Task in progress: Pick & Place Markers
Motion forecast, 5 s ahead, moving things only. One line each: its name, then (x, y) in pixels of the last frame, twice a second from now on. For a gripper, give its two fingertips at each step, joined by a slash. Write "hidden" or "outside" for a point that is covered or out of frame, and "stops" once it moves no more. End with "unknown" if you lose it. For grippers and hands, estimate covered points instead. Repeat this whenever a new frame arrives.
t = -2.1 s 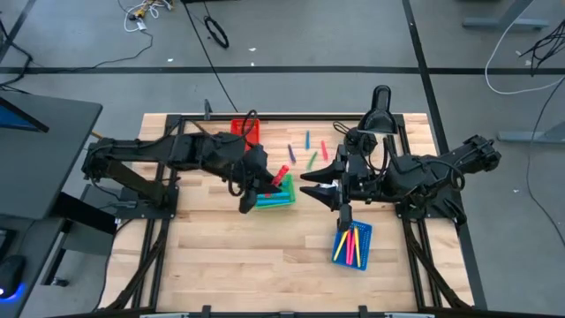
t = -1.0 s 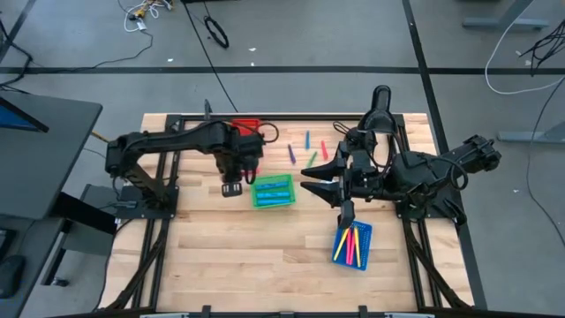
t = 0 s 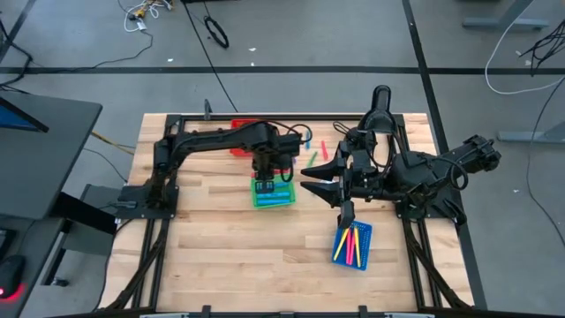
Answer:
red marker: (269, 173) (275, 174) (274, 181) (273, 186) stops
robot's left gripper: (264, 175)/(264, 178) (269, 175)/(269, 179) (268, 182)/(268, 185) (270, 187)/(271, 190) (268, 185)/(269, 195) (281, 173)/(282, 185) (296, 150)/(297, 163) (302, 140)/(302, 155) (307, 143)/(309, 158) (287, 147)/(287, 161) (261, 153)/(260, 165)

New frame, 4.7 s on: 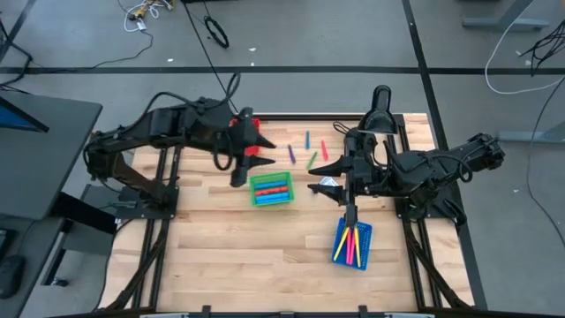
robot's left gripper: (276, 148)/(275, 162) (255, 152)/(255, 164) (233, 140)/(235, 150) (229, 141)/(229, 158) stops
robot's right gripper: (308, 186)/(308, 173) (306, 180)/(308, 167) (302, 158)/(305, 145) (281, 146)/(290, 133) (274, 119)/(286, 112) (287, 106)/(302, 103) (295, 122)/(309, 119) (289, 132)/(303, 129) (285, 144)/(299, 140) (289, 156)/(302, 153) (286, 159)/(297, 157)

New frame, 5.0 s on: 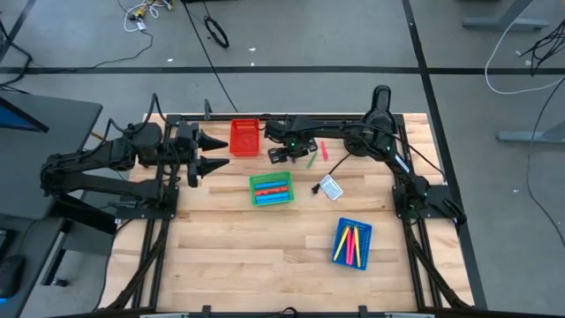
purple marker: (291, 154) (292, 154) hidden (276, 112) (266, 122) (258, 126) (257, 123) (256, 126) (255, 127) (255, 126) (252, 114)
robot's left gripper: (229, 145)/(230, 161) (230, 147)/(230, 163) (229, 141)/(230, 157) (227, 132)/(230, 148) (226, 129)/(229, 145) (229, 128)/(232, 145) (245, 123)/(246, 142) (257, 115)/(259, 136) (263, 117)/(265, 131) (264, 121)/(264, 124) (261, 108)/(262, 110)
robot's right gripper: (286, 159)/(297, 157) (294, 158)/(295, 158) (293, 147)/(294, 147) (284, 126)/(285, 126) (266, 124)/(267, 123) (259, 137)/(259, 136) (259, 130)/(259, 129) (258, 134)/(259, 133) (259, 135)/(259, 133) (258, 135)/(259, 131) (262, 130)/(263, 121)

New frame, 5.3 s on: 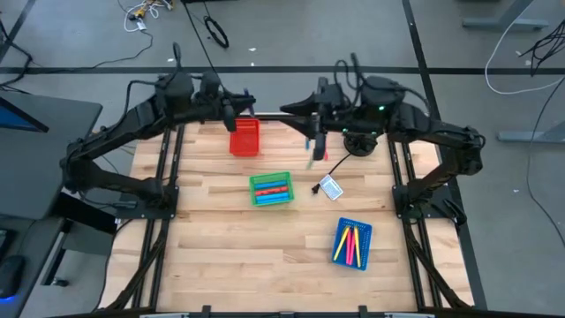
purple marker: (249, 102) (237, 104) (237, 117) (237, 125) (239, 131) (241, 137) (247, 139) stops
robot's left gripper: (254, 97)/(255, 99) (242, 100)/(243, 100) (237, 116)/(239, 115) (238, 124)/(240, 123) (238, 133)/(240, 133) (241, 137)/(243, 137) (240, 136)/(248, 135) (246, 135)/(255, 134) (255, 116)/(262, 120) (268, 124)/(268, 131) (274, 117)/(273, 125)
robot's right gripper: (278, 119)/(279, 111) (284, 127)/(285, 118) (284, 129)/(285, 119) (285, 131)/(285, 122) (285, 132)/(286, 123) (287, 136)/(287, 127) (288, 139)/(289, 130) (288, 139)/(289, 130) (288, 139)/(289, 130) (288, 128)/(290, 119) (289, 125)/(292, 116)

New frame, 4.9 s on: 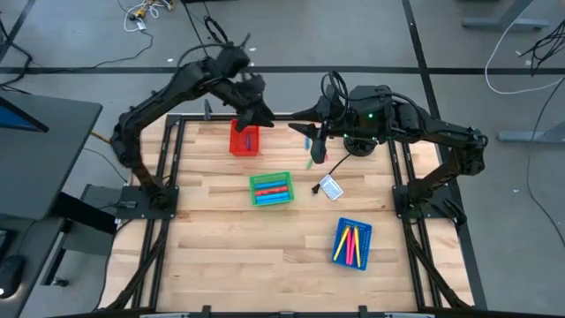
robot's left gripper: (274, 119)/(273, 126) (270, 107)/(272, 117) (274, 122)/(275, 132) (274, 125)/(274, 135) (274, 126)/(274, 136) (274, 129)/(274, 140) (272, 135)/(272, 146) stops
robot's right gripper: (289, 124)/(292, 116) (288, 129)/(293, 114) (290, 101)/(304, 89) (291, 80)/(308, 76) (295, 96)/(312, 95) (300, 111)/(316, 110) (300, 126)/(314, 125) (299, 142)/(314, 141) stops

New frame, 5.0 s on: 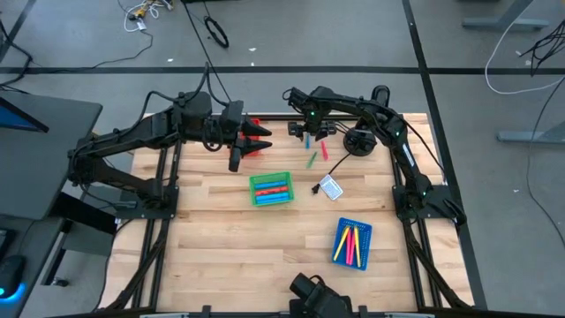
small blue marker: (307, 140) (307, 140) (307, 140) (308, 140) (308, 137) (305, 125) (303, 113) (296, 114) (285, 122) (278, 125) (273, 126)
robot's left gripper: (272, 135)/(272, 145) (272, 135)/(272, 145) (271, 136)/(271, 146) (271, 137)/(271, 147) (271, 135)/(271, 145) (271, 135)/(271, 145) (271, 132)/(272, 141) (273, 122)/(274, 131) (273, 122)/(274, 131) (275, 126)/(275, 137) (280, 127)/(280, 142)
robot's right gripper: (302, 142)/(316, 142) (304, 136)/(317, 137) (303, 137)/(316, 138) (309, 138)/(313, 138) (307, 132)/(307, 132) (300, 120)/(301, 119) (300, 100)/(300, 100) (292, 101)/(292, 100) (278, 115)/(279, 115) (274, 117)/(274, 116) (269, 122)/(269, 122)

